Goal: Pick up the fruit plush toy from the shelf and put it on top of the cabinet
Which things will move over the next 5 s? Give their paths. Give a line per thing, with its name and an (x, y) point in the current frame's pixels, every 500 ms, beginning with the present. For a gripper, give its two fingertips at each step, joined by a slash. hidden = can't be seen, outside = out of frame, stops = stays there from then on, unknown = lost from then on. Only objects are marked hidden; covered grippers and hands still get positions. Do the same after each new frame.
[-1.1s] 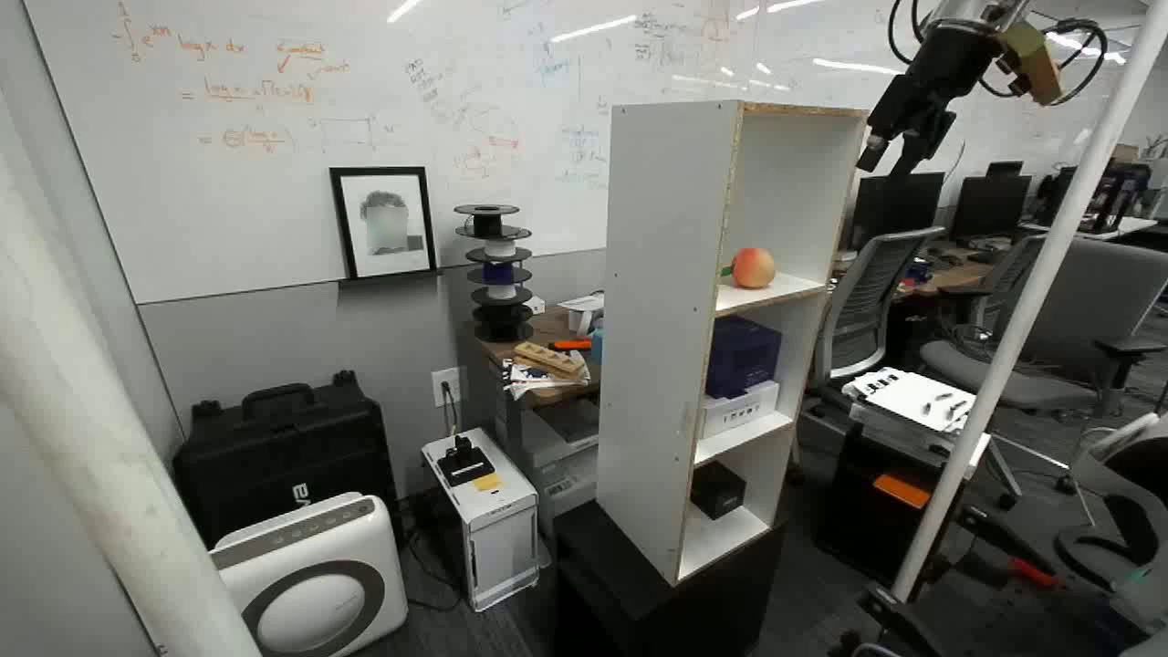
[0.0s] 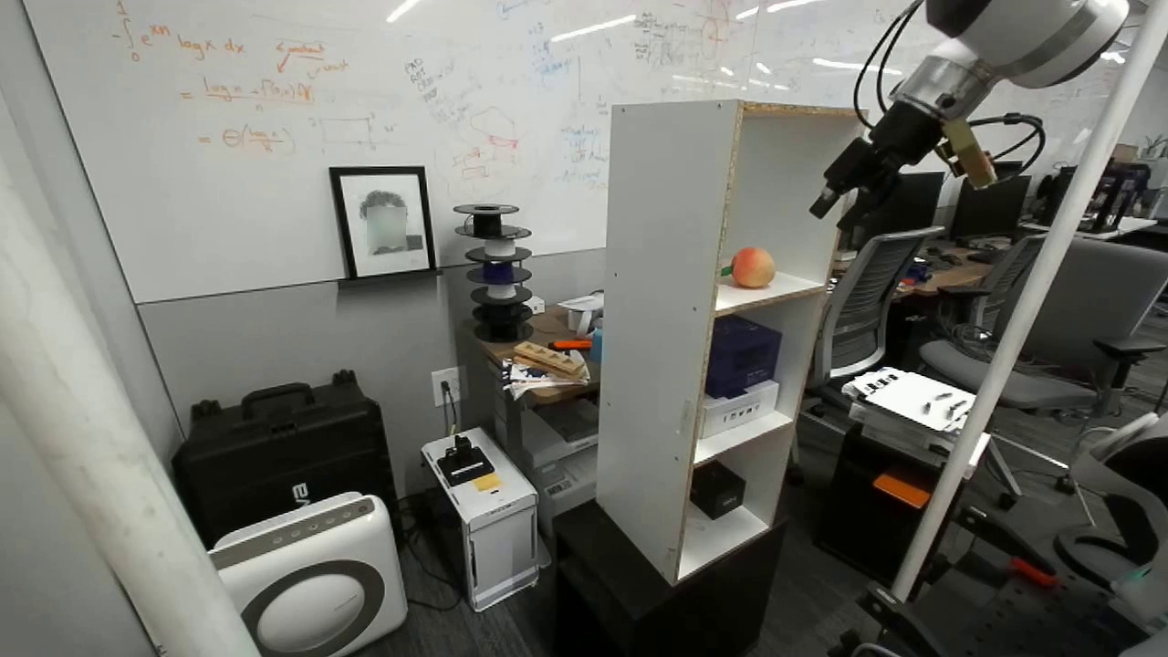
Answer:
peach plush toy: (754, 268) (752, 268) (751, 267) (762, 256) (798, 226) (834, 195) (846, 138) (822, 40) (785, 62) (779, 83) (781, 84)
black robot gripper: (816, 214)/(843, 224) (788, 230)/(812, 237) (760, 246)/(782, 249) (753, 246)/(774, 246) (790, 210)/(814, 213) (827, 175)/(854, 180) (839, 115)/(868, 123) (814, 19)/(843, 28) (774, 41)/(806, 53) (762, 54)/(805, 72) (787, 24)/(835, 49)

